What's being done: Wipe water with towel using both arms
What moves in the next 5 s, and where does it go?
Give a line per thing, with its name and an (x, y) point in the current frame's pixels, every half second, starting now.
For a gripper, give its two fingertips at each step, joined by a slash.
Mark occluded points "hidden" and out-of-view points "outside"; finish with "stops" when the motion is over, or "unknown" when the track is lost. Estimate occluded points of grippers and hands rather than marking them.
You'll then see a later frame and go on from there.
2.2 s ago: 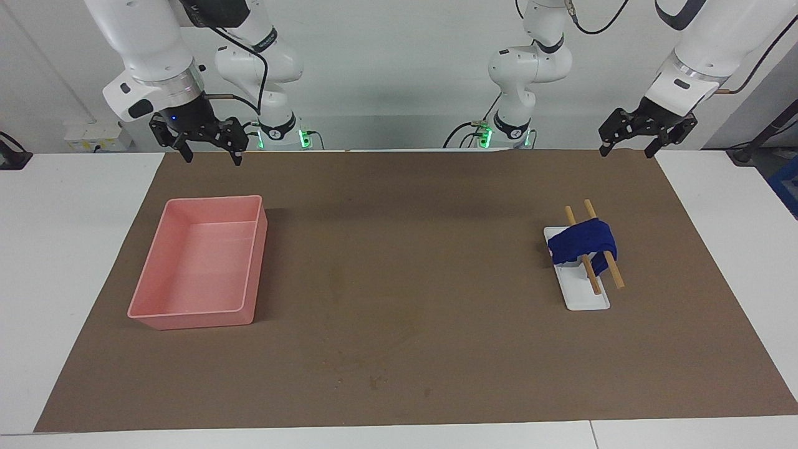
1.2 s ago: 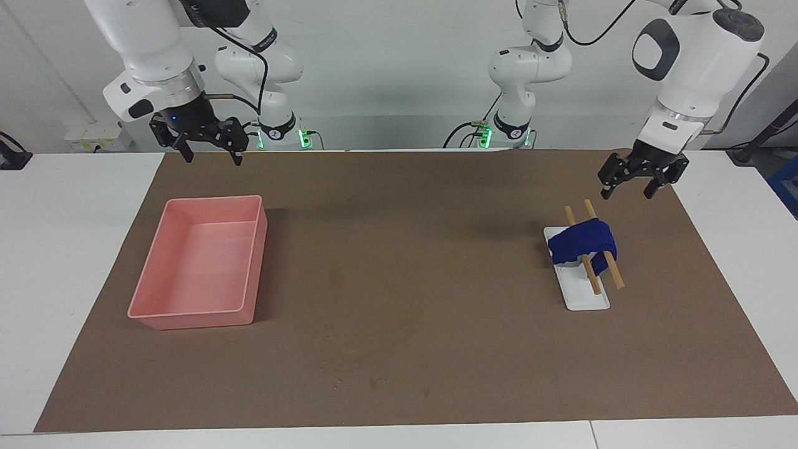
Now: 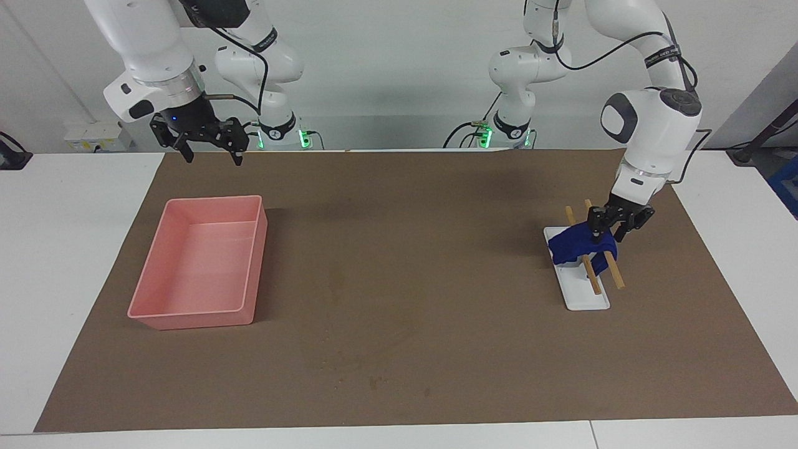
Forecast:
dark blue towel: (583, 244) (585, 246) (590, 238) (584, 227) (434, 218) (381, 215) (370, 204) (365, 194) (370, 194) (370, 199) (368, 205)
robot's left gripper: (597, 242)/(620, 240) (604, 242)/(613, 241) (608, 234)/(614, 233) (557, 213)/(562, 211) (424, 205)/(427, 203) (384, 206)/(386, 203) (373, 190)/(372, 186) (380, 186)/(379, 182) (381, 187)/(379, 183) (382, 187)/(380, 183) (415, 205)/(402, 182)
robot's right gripper: (192, 159)/(237, 162) (193, 159)/(238, 162) (193, 159)/(238, 162) (196, 159)/(240, 161) (243, 160)/(283, 163) (293, 160)/(321, 175) (324, 172)/(337, 196) (347, 180)/(351, 207) (362, 193)/(364, 203) (362, 200)/(364, 204) (354, 217)/(357, 220)

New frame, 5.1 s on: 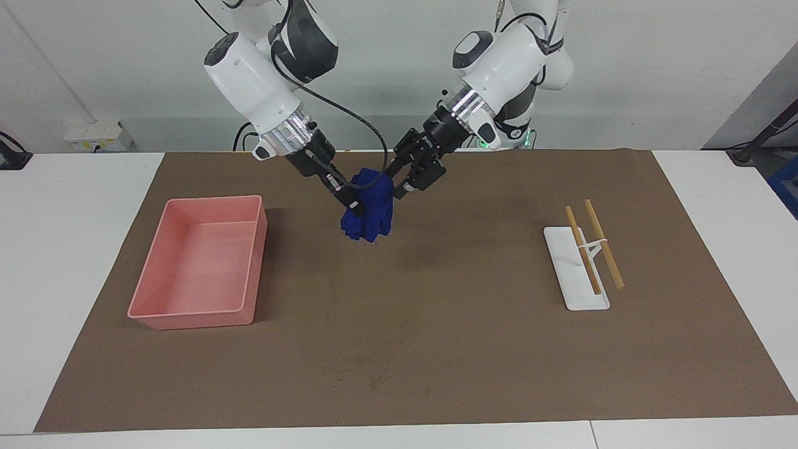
dark blue towel: (368, 206) (348, 270) (340, 291) (338, 275) (332, 247) (313, 226) (287, 208) (253, 210) (231, 222) (236, 231) (236, 231)
robot's left gripper: (428, 210)/(413, 185) (482, 225)/(483, 206) (537, 218)/(564, 207) (577, 188)/(617, 189) (585, 158)/(628, 161) (586, 159)/(629, 162) (585, 159)/(627, 162) (585, 159)/(627, 163) (591, 160)/(634, 162) stops
robot's right gripper: (352, 222)/(354, 224) (338, 279)/(341, 280) (330, 296)/(334, 298) (332, 257)/(336, 260) (322, 238)/(326, 241) (311, 222)/(315, 224) (269, 202)/(274, 204) (223, 214)/(228, 216) (223, 215)/(228, 216) (201, 204)/(231, 212) (180, 182)/(222, 188)

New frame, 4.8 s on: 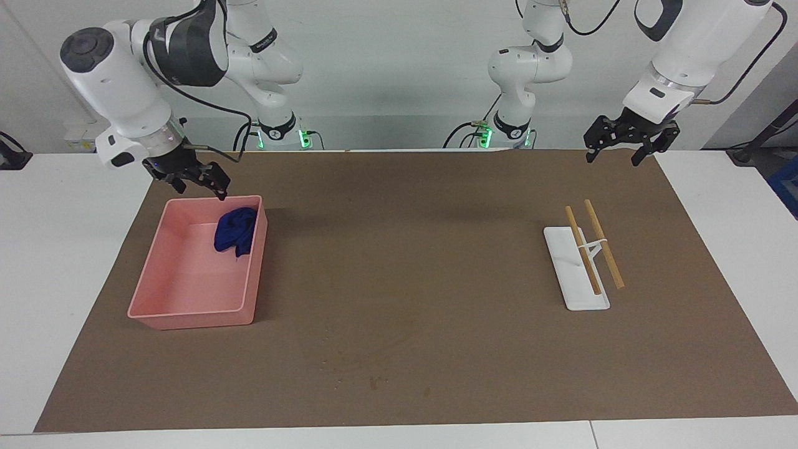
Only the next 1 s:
robot's right gripper: (185, 191)/(222, 198) (173, 169)/(217, 174) (172, 155)/(217, 159)

